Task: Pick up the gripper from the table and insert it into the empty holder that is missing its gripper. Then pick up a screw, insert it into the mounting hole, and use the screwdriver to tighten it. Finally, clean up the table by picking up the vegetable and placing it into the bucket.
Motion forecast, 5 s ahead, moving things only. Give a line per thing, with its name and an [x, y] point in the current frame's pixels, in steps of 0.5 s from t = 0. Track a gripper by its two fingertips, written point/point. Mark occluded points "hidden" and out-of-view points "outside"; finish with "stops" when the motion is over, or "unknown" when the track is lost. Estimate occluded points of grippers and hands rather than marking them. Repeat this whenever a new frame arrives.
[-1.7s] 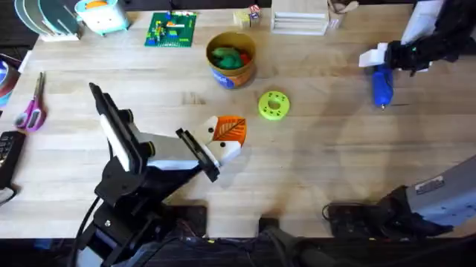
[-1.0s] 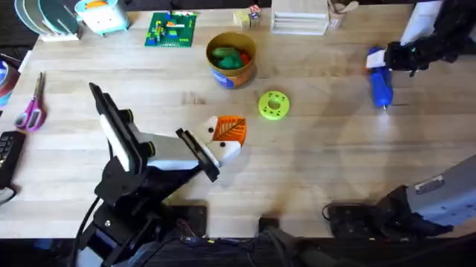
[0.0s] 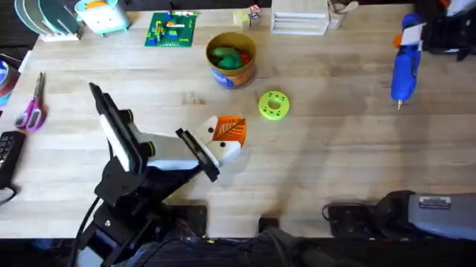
blue electric screwdriver: [406, 59] [383, 57] [361, 54] [326, 52] [253, 52] [233, 55] [217, 56] [212, 53] [210, 53] [226, 50] [271, 42]
right gripper: [395, 42]/[408, 36] [379, 33]/[398, 23] [364, 24]/[388, 10] [331, 16]/[359, 0] [244, 19]/[272, 2] [220, 38]/[247, 13] [200, 51]/[226, 20] [194, 46]/[221, 16] [192, 48]/[218, 19] [209, 45]/[233, 17] [254, 41]/[273, 14]

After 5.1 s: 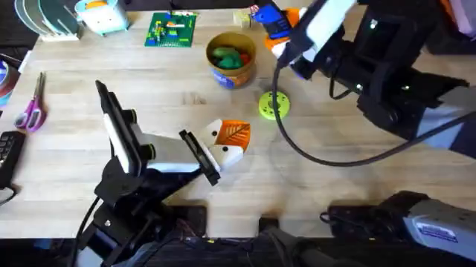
blue electric screwdriver: [283, 40] [311, 64] [315, 61] hidden [315, 61] stops
green toy asparagus: hidden hidden hidden hidden hidden [216, 149] [216, 149] [216, 149] [217, 148] [217, 147] [220, 132]
left gripper: [248, 123]/[250, 125] [248, 123]/[250, 125] [248, 123]/[250, 125] [248, 123]/[250, 125] [247, 122]/[251, 127] [231, 109]/[260, 141] [212, 107]/[248, 137] [202, 123]/[238, 145] [205, 130]/[233, 146] [210, 135]/[228, 145] [216, 125]/[227, 131]
right gripper: [266, 40]/[284, 13] [293, 71]/[296, 51] [297, 74]/[300, 50] [299, 75]/[316, 28] [327, 68]/[364, 22] [355, 64]/[411, 38] [355, 61]/[410, 43] stops

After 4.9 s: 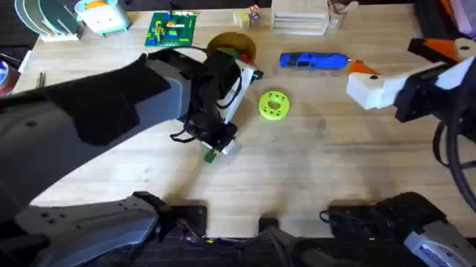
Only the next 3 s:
green toy asparagus: [218, 147] [227, 92] [235, 46] [239, 38] stops
left gripper: [214, 139]/[225, 145] [222, 86]/[233, 92] [228, 43]/[240, 48] [230, 35]/[244, 40] [223, 31]/[250, 37] [203, 31]/[249, 42] [183, 45]/[225, 70]
right gripper: [355, 60]/[408, 46] [355, 60]/[408, 46] [355, 60]/[408, 46] [355, 60]/[408, 46] [354, 64]/[406, 50] [356, 84]/[406, 69] [380, 101]/[434, 83]

